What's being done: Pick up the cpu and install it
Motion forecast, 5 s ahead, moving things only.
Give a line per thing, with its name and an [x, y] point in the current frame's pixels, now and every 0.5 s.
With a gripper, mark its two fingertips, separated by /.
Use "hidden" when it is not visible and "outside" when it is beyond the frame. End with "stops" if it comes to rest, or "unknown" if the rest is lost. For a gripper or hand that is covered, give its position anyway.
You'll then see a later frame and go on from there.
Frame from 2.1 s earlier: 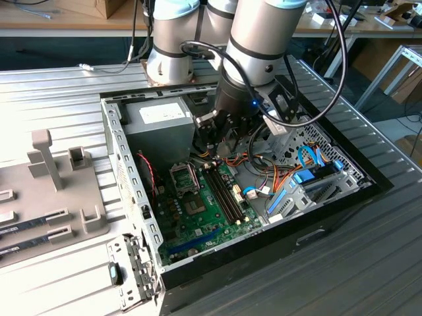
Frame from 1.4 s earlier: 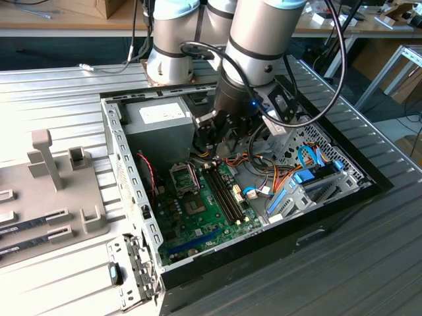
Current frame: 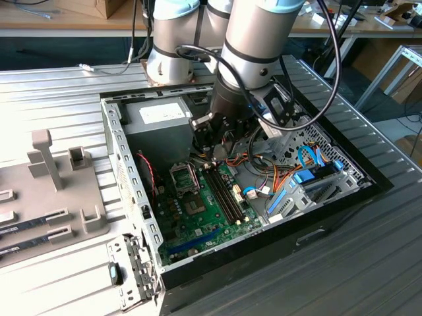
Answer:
cpu with grey holder: [220, 153] [219, 153] [219, 153] [219, 154] [218, 154] [217, 155] [217, 155] [216, 156] [216, 157] stops
gripper: [225, 150]/[208, 155] [225, 151]/[208, 155] [225, 151]/[208, 155] [224, 151]/[207, 155] [224, 152]/[206, 156] [223, 153]/[206, 157] [222, 153]/[205, 157] [222, 153]/[205, 157] [222, 153]/[205, 158] [221, 155]/[203, 159] [219, 157]/[202, 161]

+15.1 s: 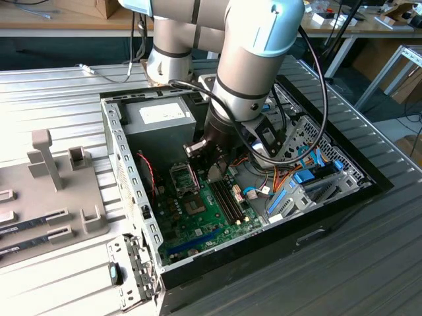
cpu with grey holder: [214, 174] [214, 174] [215, 175] [215, 176] [215, 177] [215, 178] [216, 179] [216, 181] [216, 182] [216, 183] [212, 183]
gripper: [220, 171]/[203, 176] [220, 172]/[203, 176] [220, 172]/[203, 177] [220, 173]/[203, 177] [221, 174]/[204, 179] [221, 175]/[204, 180] [221, 175]/[204, 180] [221, 176]/[204, 181] [221, 180]/[204, 185] stops

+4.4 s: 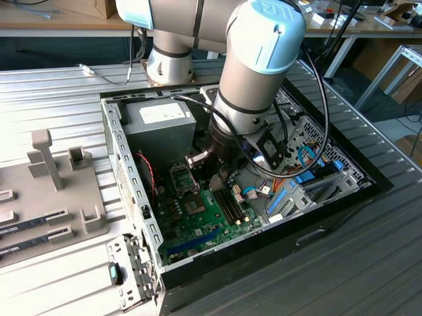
cpu with grey holder: [216, 183] [213, 183] [209, 184] [206, 184] [202, 187] [200, 190] [199, 191] [198, 192] [197, 194] [197, 199] [197, 202]
gripper: [221, 180]/[204, 185] [221, 180]/[204, 185] [219, 180]/[202, 185] [211, 181]/[194, 186] [209, 182]/[192, 188] [206, 186]/[189, 192] [205, 187]/[188, 193] [205, 187]/[188, 193] [202, 190]/[185, 196] [203, 194]/[186, 201] [203, 197]/[186, 203]

